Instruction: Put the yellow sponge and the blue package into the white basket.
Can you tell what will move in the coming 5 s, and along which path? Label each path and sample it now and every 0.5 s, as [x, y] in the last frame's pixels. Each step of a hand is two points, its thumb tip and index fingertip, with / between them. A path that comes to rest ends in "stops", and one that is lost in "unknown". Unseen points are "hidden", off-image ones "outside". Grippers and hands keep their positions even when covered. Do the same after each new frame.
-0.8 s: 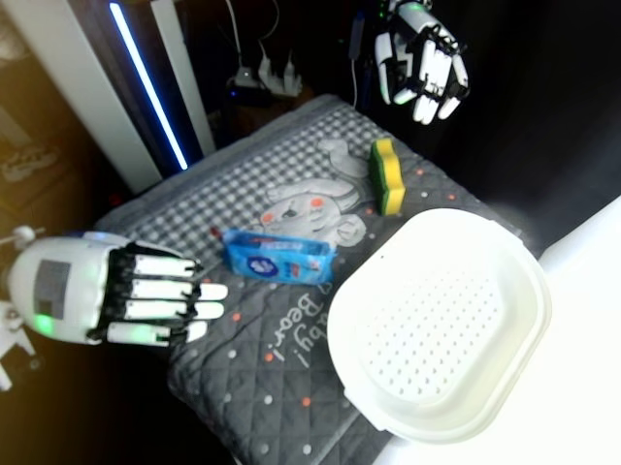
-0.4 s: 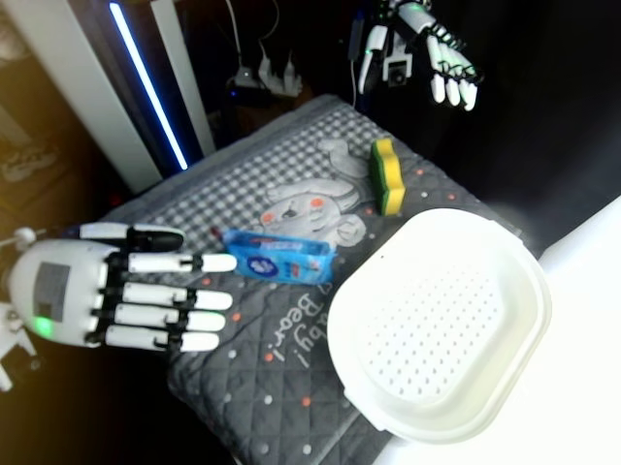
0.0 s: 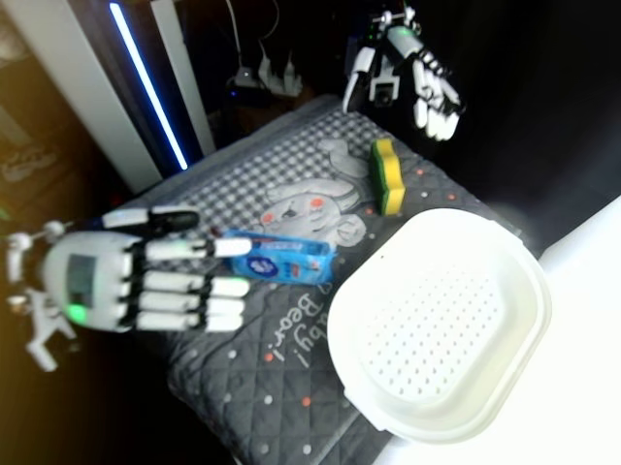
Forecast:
yellow and green sponge: [386, 176] [386, 176] [386, 176] [386, 176] [383, 175] [385, 203] stops
blue package: [278, 257] [278, 257] [278, 256] [278, 255] [278, 252] [302, 226] [315, 223] [314, 223] [307, 214] [298, 219] [289, 225]
left robot hand: [199, 218]/[251, 246] [238, 196]/[304, 221] [251, 216]/[310, 233] [264, 235]/[315, 246] [269, 232]/[312, 245] [290, 208]/[330, 217] [303, 205]/[344, 216] [302, 205]/[343, 216] [294, 198]/[335, 209] [286, 203]/[326, 215] [278, 208]/[318, 222]
right robot hand: [345, 111]/[421, 127] [346, 129]/[420, 146] [356, 148]/[400, 165] [365, 167]/[380, 183] [363, 171]/[367, 177] [374, 141]/[376, 147] [371, 148]/[377, 151] [360, 139]/[408, 146] [345, 158]/[388, 186] [349, 168]/[393, 199] [352, 177]/[398, 212]

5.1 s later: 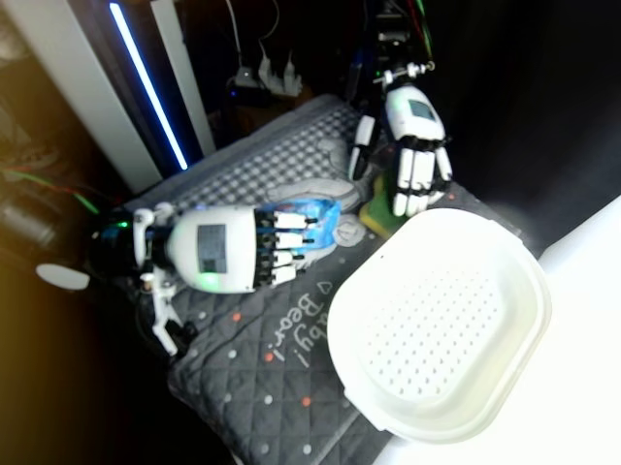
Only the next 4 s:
yellow and green sponge: [388, 205] [391, 200] [390, 166] [436, 167] [469, 220] [491, 257] [493, 263] stops
blue package: [287, 226] [286, 226] [277, 231] [356, 225] [408, 285] [404, 331] [402, 338] stops
left robot hand: [277, 209]/[316, 223] [275, 210]/[315, 224] [263, 211]/[300, 228] [338, 198]/[374, 218] [408, 263]/[448, 287] [370, 226]/[478, 241] [233, 188]/[301, 191] [177, 162]/[231, 167] [151, 141]/[207, 150]
right robot hand: [353, 179]/[399, 214] [374, 183]/[396, 208] [380, 143]/[395, 162] [425, 135]/[453, 158] [451, 201]/[513, 220] [393, 179]/[507, 200] [343, 108]/[442, 89] [333, 52]/[443, 53] [331, 12]/[460, 43]

